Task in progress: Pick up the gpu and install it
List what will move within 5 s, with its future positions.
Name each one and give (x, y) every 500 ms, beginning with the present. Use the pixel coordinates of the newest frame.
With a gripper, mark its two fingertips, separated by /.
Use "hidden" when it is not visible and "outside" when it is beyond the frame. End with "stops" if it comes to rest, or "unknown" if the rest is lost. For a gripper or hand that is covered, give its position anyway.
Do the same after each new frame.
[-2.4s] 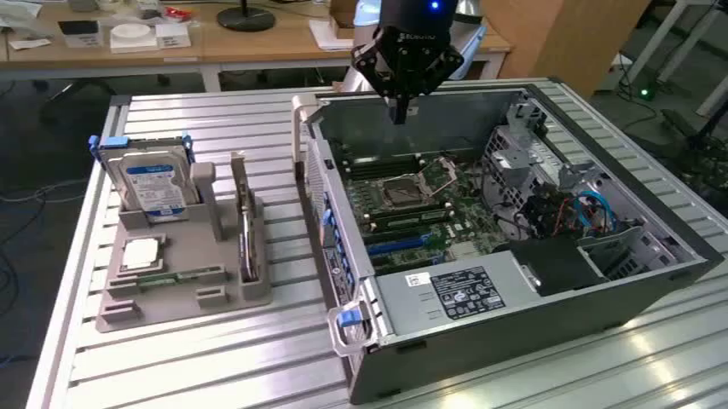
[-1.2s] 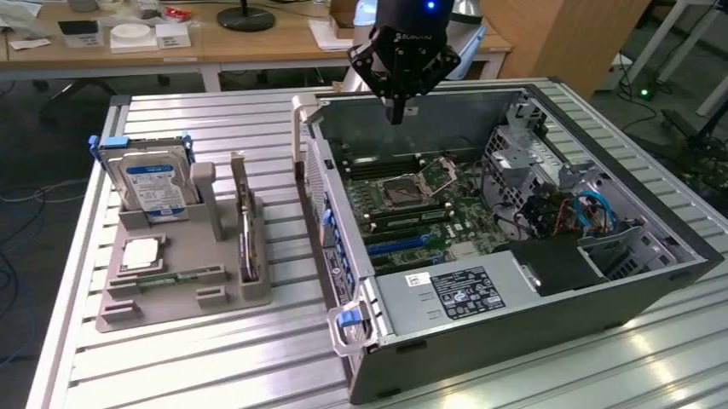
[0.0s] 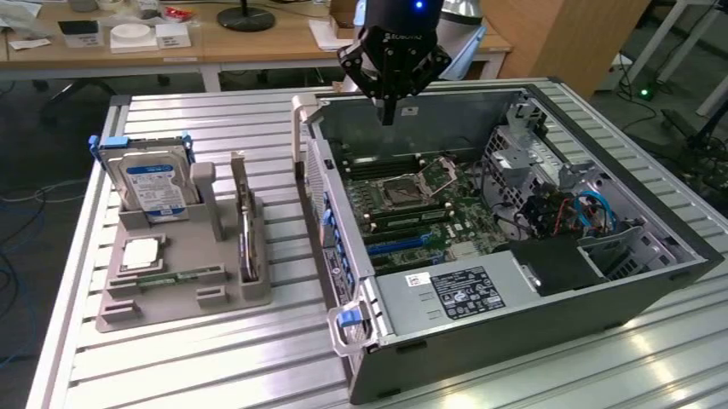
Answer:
gripper: (385, 121)/(385, 121) (381, 121)/(381, 121) (377, 121)/(377, 121) (373, 122)/(373, 122) (370, 122)/(370, 122) (368, 122)/(367, 122) (365, 122)/(365, 122) (363, 122)/(363, 123) (361, 123)/(361, 123) stops

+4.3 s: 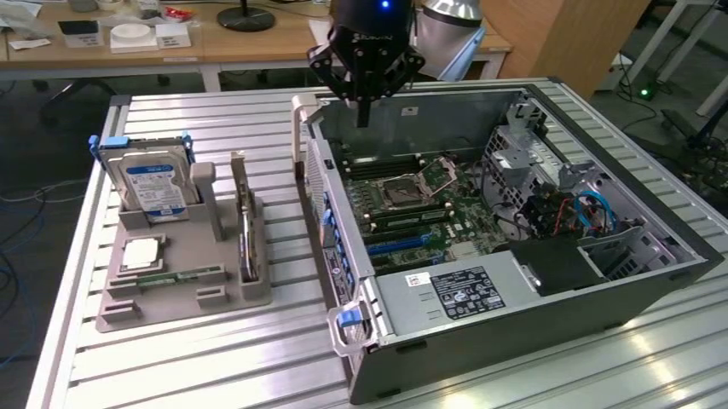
gripper: (360, 123)/(360, 123) (358, 123)/(358, 123) (356, 123)/(355, 123) (353, 123)/(353, 123) (351, 124)/(351, 124) (349, 124)/(349, 124) (347, 124)/(347, 124) (344, 124)/(344, 124) (341, 124)/(341, 124) (338, 125)/(337, 125) (334, 125)/(334, 125)

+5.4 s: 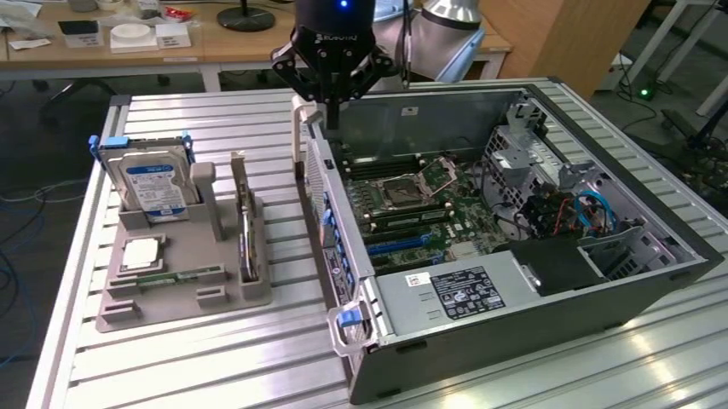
gripper: (331, 125)/(330, 125) (326, 126)/(325, 126) (318, 126)/(318, 126) (308, 127)/(307, 127) (300, 128)/(300, 128) (293, 129)/(293, 129) (285, 129)/(285, 130) (278, 130)/(278, 130) (271, 131)/(270, 131) (264, 132)/(264, 132) (257, 132)/(256, 132)

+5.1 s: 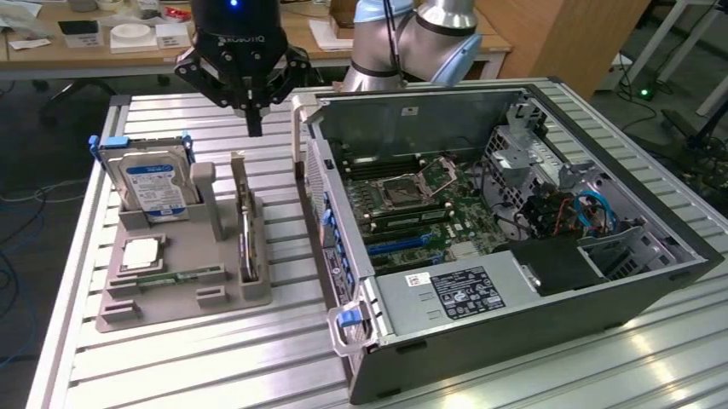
gripper: (256, 132)/(255, 132) (249, 133)/(248, 133) (242, 134)/(241, 134) (235, 134)/(235, 134) (229, 135)/(228, 135) (223, 135)/(222, 135) (218, 136)/(217, 136) (214, 136)/(213, 136) stops

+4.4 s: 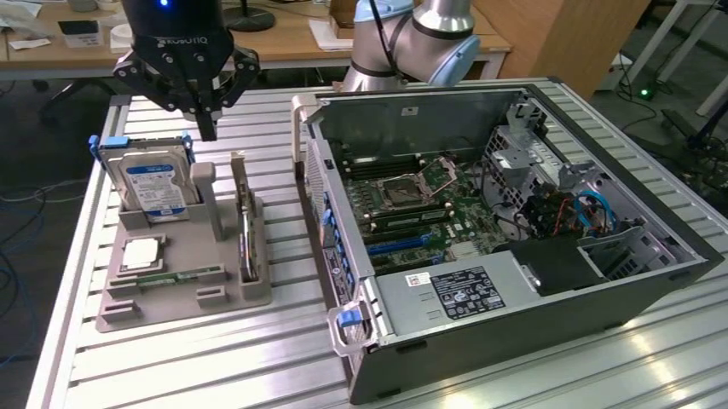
gripper: (209, 137)/(209, 137) (209, 137)/(209, 137) (209, 137)/(209, 137) (217, 136)/(202, 137) (225, 135)/(193, 137) (227, 135)/(191, 139) (228, 141)/(192, 145) (230, 148)/(195, 152) (234, 154)/(199, 158) (239, 158)/(205, 162) (241, 164)/(207, 168)

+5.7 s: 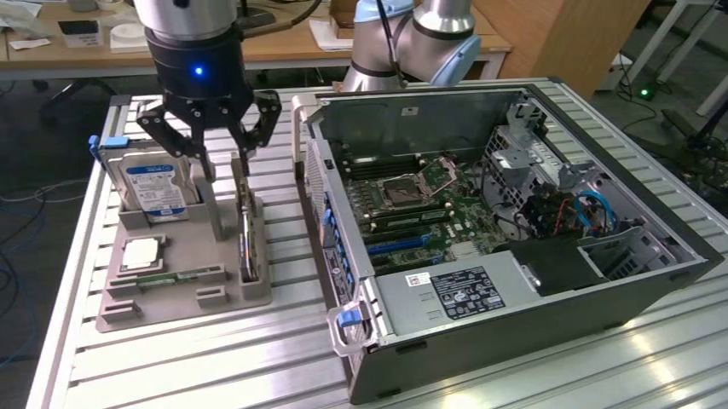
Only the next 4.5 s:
gripper: (244, 172)/(211, 176) (245, 182)/(212, 186) (246, 187)/(214, 192) (247, 193)/(215, 197) (249, 198)/(217, 202) (251, 200)/(220, 204) (252, 203)/(221, 207) (257, 206)/(220, 210) (257, 210)/(221, 215) (258, 215)/(222, 220)

